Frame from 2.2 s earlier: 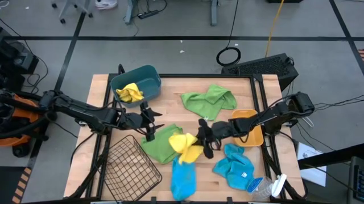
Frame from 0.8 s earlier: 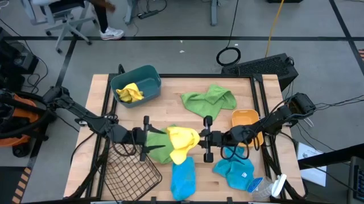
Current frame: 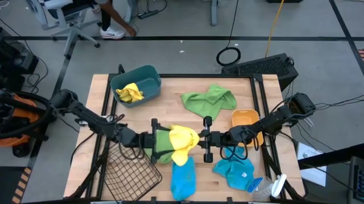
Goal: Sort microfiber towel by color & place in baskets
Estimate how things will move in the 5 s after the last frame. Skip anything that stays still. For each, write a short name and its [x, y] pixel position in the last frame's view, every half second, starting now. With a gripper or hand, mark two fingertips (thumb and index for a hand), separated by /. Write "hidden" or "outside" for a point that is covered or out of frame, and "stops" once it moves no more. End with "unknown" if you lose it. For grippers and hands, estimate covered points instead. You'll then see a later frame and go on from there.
yellow microfiber towel: [183, 143] [183, 142] [183, 137] [184, 135] [184, 134] [185, 135] [181, 137] [181, 136] [178, 137] [171, 140] [168, 140]
human hand: [135, 32]/[134, 36] [131, 25]/[130, 29] outside outside outside outside outside outside outside outside outside
robot's left gripper: [175, 132]/[175, 150] [171, 136]/[168, 154] [174, 133]/[174, 151] [175, 126]/[177, 143] [178, 130]/[178, 134] [178, 134]/[178, 134] [173, 137]/[173, 137] [175, 133]/[174, 133] [174, 137]/[174, 137] [172, 144]/[172, 145] [171, 148]/[171, 148]
robot's right gripper: [187, 139]/[187, 138] [187, 138]/[187, 137] [187, 134]/[187, 134] [187, 134]/[187, 133] [187, 135]/[187, 134] [188, 142]/[190, 132] [193, 150]/[196, 135] [198, 163]/[198, 150] [180, 162]/[184, 149] [170, 149]/[175, 135] [169, 145]/[171, 138]

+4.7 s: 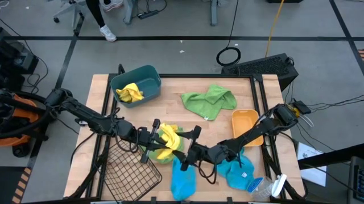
yellow microfiber towel: [168, 141] [169, 140] [172, 135] [167, 120] [161, 111] [155, 103] [153, 104] [154, 107] [156, 108] [155, 107] [152, 105]
robot's left gripper: [171, 147]/[171, 148] [171, 148]/[171, 148] [167, 137]/[166, 144] [153, 135]/[152, 142] [151, 127]/[151, 134] [159, 120]/[160, 131] [151, 106]/[157, 115] [150, 110]/[156, 122] [155, 104]/[164, 118] [160, 112]/[165, 120] [161, 118]/[162, 120]
robot's right gripper: [169, 148]/[174, 133] [169, 141]/[170, 140] [176, 138]/[176, 138] [168, 114]/[168, 114] [160, 88]/[160, 88] [157, 99]/[157, 99] [156, 110]/[156, 109] [156, 114]/[156, 114] [156, 115]/[156, 115] [156, 121]/[156, 121] [156, 127]/[157, 122]

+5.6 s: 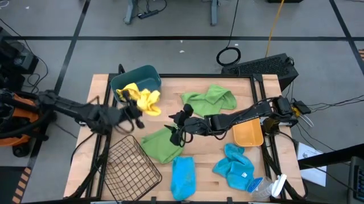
yellow microfiber towel: [148, 102] [146, 92] [144, 81] [145, 83] stops
robot's left gripper: [149, 99]/[150, 101] [145, 82]/[146, 84] [140, 81]/[144, 85] [131, 79]/[139, 87] [143, 93]/[147, 104] [150, 110]/[151, 123] [151, 118]/[152, 131] [153, 119]/[154, 132] [153, 119]/[154, 132] [153, 119]/[154, 132] [155, 121]/[155, 135]
robot's right gripper: [165, 125]/[169, 117] [165, 129]/[168, 121] [166, 129]/[169, 121] [166, 129]/[169, 121] [171, 134]/[174, 126] [169, 154]/[171, 145] [163, 158]/[165, 146] [163, 161]/[164, 149] [163, 160]/[164, 149] [165, 153]/[165, 153] [169, 138]/[169, 138]

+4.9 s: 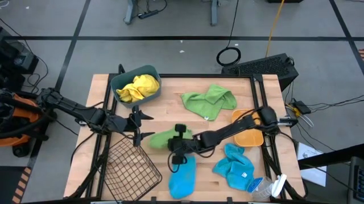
green microfiber towel: [169, 139] [169, 143] [168, 147] [170, 143] [172, 138] [172, 135] [168, 140] [164, 143] [161, 143] [161, 137] [161, 136]
robot's left gripper: [154, 119]/[154, 133] [161, 127]/[159, 142] [163, 139]/[157, 154] [168, 140]/[163, 155] [168, 140]/[167, 144] [168, 135]/[168, 136] [163, 138]/[163, 139] [157, 148]/[156, 149] [159, 137]/[158, 138] [160, 137]/[160, 139] [159, 128]/[159, 129]
robot's right gripper: [167, 143]/[167, 142] [169, 133]/[169, 133] [172, 150]/[172, 149] [169, 146]/[169, 146] [168, 142]/[168, 142] [169, 145]/[171, 140] [179, 149]/[182, 138] [175, 153]/[178, 141] [165, 158]/[166, 150] [164, 137]/[164, 136] [162, 142]/[163, 140]

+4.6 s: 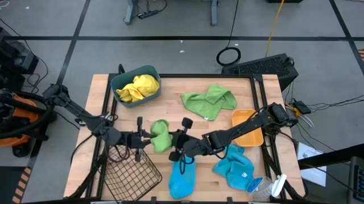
green microfiber towel: [161, 136] [161, 136] [162, 134] [164, 131] [166, 130] [166, 129] [164, 129] [164, 130] [163, 133] [163, 137] [163, 137]
robot's left gripper: [160, 138]/[160, 140] [159, 128]/[159, 129] [159, 124]/[160, 125] [161, 124]/[161, 125] [161, 127]/[162, 128] [161, 129]/[161, 130] [159, 125]/[159, 126] [160, 130]/[160, 131] [160, 129]/[160, 130] [162, 136]/[162, 137] [163, 139]/[163, 140]
robot's right gripper: [165, 133]/[165, 132] [161, 143]/[162, 139] [164, 152]/[166, 141] [169, 158]/[169, 146] [176, 152]/[179, 143] [168, 149]/[174, 139] [173, 148]/[181, 138] [168, 144]/[176, 133] [157, 150]/[163, 136] [156, 148]/[163, 134] [156, 140]/[164, 126]

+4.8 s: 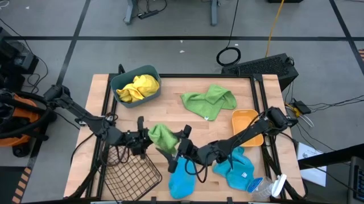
green microfiber towel: [163, 138] [163, 135] [163, 133] [164, 132] [172, 136] [198, 136] [220, 128] [236, 120] [242, 119] stops
robot's left gripper: [163, 138]/[163, 139] [163, 135]/[163, 136] [164, 135]/[164, 136] [162, 131]/[163, 140] [153, 134]/[155, 149] [151, 132]/[154, 146] [155, 140]/[154, 155] [155, 142]/[154, 157] [159, 139]/[157, 154] stops
robot's right gripper: [156, 145]/[163, 131] [155, 143]/[162, 129] [155, 137]/[161, 127] [159, 130]/[160, 129] [166, 137]/[167, 136] [192, 138]/[193, 137] [212, 124]/[213, 123] [230, 115]/[230, 115] [240, 118]/[241, 118] [241, 121]/[242, 121] [240, 123]/[248, 120]

